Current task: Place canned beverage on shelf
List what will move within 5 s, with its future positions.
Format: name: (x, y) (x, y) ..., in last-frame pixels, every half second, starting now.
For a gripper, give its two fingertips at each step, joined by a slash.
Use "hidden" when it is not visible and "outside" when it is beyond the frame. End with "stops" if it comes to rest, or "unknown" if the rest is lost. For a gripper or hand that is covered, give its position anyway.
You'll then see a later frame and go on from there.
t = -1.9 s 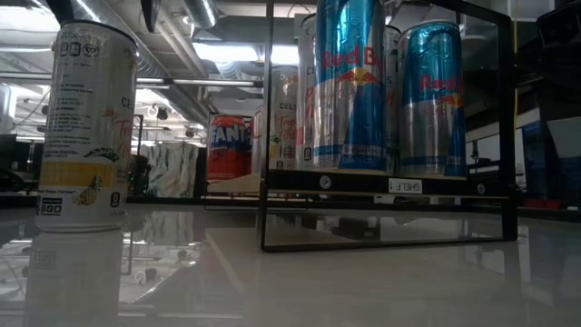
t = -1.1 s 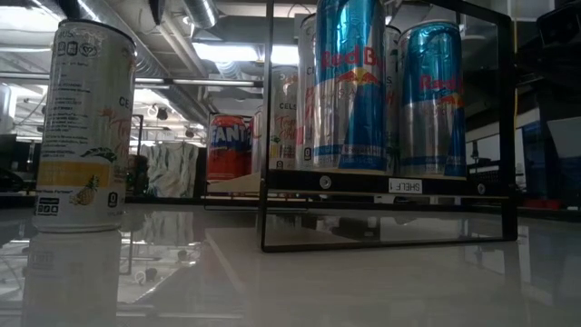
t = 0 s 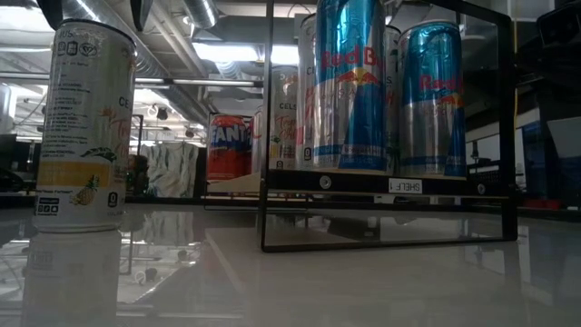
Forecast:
white Celsius Tropical Vibe can: (85, 125) (86, 125) (90, 126) (92, 126) (84, 125) (74, 124) (64, 124) stops
robot's left gripper: (55, 25)/(136, 28) (58, 42)/(138, 45) (68, 52)/(145, 53) (60, 49)/(137, 50) (76, 57)/(124, 41) (104, 63)/(94, 31) (118, 64)/(75, 30) (119, 65)/(78, 31) (134, 68)/(92, 29) (132, 75)/(130, 41) (105, 68)/(111, 34)
robot's right gripper: (517, 62)/(463, 82) (517, 62)/(463, 82) (517, 62)/(463, 82) (517, 62)/(463, 82) (517, 62)/(463, 82) (517, 62)/(463, 82) (500, 73)/(456, 89) stops

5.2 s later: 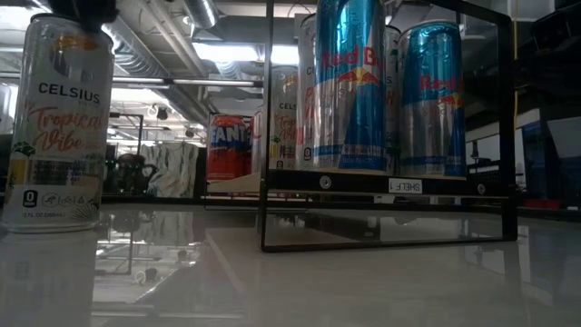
white Celsius Tropical Vibe can: (60, 124) (60, 124) (60, 124) (61, 124) (125, 106) (189, 88) (225, 87) (242, 98) (257, 107) (260, 107) (264, 107)
robot's left gripper: (82, 62)/(90, 29) (64, 56)/(73, 22) (62, 77)/(72, 50) (63, 74)/(71, 56) (112, 58)/(119, 32) (187, 45)/(196, 20) (226, 61)/(238, 39) (241, 72)/(255, 51) (244, 81)/(257, 62) (260, 79)/(279, 52) (263, 75)/(281, 45)

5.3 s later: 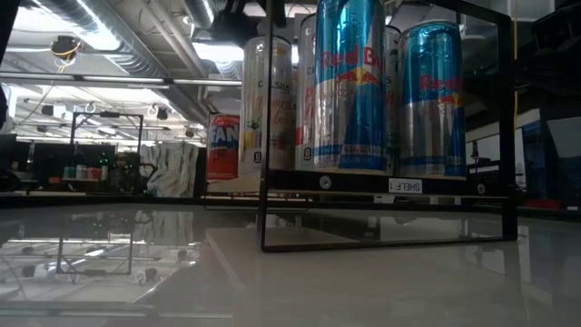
white Celsius Tropical Vibe can: (266, 107) (266, 107) (266, 107) (266, 107) (271, 107) (282, 108) (284, 108) (291, 108) (302, 109) stops
robot's left gripper: (264, 62)/(282, 30) (212, 28)/outside (201, 63)/(211, 44) (215, 108)/(217, 107) (235, 109)/(235, 109) (257, 108)/(257, 108) (254, 100)/(254, 100) (251, 97)/(252, 97) (274, 102)/(274, 102) (259, 46)/(259, 46) outside

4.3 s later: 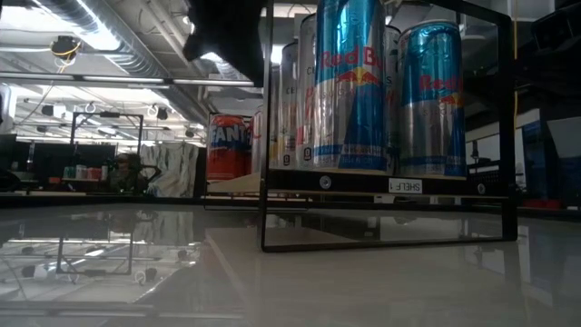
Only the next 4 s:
robot's left gripper: (266, 86)/(266, 86) outside outside outside (145, 15)/(145, 15) (148, 44)/(148, 44) (151, 72)/(151, 72) (152, 91)/(152, 91) (153, 91)/(153, 91)

